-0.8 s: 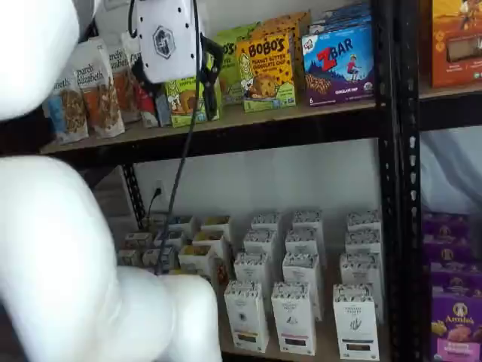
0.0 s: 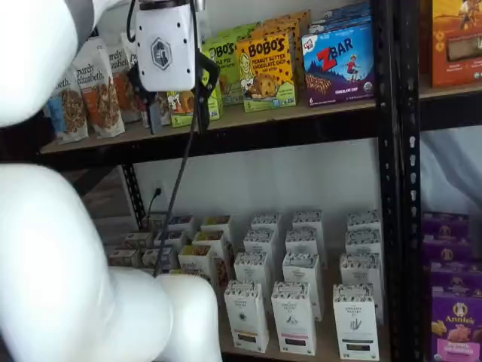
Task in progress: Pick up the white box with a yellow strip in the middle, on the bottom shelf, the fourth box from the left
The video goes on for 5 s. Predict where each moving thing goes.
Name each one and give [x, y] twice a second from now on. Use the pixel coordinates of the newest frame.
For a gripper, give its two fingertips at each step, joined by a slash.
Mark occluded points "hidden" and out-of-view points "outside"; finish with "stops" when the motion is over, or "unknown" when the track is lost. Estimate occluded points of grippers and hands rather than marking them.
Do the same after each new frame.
gripper: [157, 122]/[201, 123] [165, 128]/[208, 127] [179, 139]/[220, 135] [190, 145]/[229, 140] [189, 163]/[226, 160] [188, 182]/[223, 180] [196, 195]/[229, 193] [201, 211]/[233, 208] [199, 231]/[229, 230] [200, 238]/[229, 238] [208, 240]/[236, 241]

